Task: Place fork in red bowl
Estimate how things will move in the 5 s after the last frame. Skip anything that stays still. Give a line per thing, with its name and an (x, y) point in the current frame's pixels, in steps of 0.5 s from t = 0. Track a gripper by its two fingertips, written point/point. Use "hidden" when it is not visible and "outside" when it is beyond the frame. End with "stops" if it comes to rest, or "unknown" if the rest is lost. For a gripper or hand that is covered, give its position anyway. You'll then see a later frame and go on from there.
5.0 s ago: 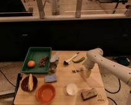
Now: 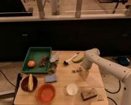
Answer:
robot's right gripper: (85, 78)/(81, 67) (84, 78)/(81, 68) (84, 76)/(82, 70) (84, 72)/(84, 71) (85, 72)/(85, 72) (85, 74)/(85, 73) (85, 75)/(84, 74) (86, 78)/(83, 73) (85, 78)/(84, 75) (87, 79)/(84, 74) (89, 82)/(82, 70)

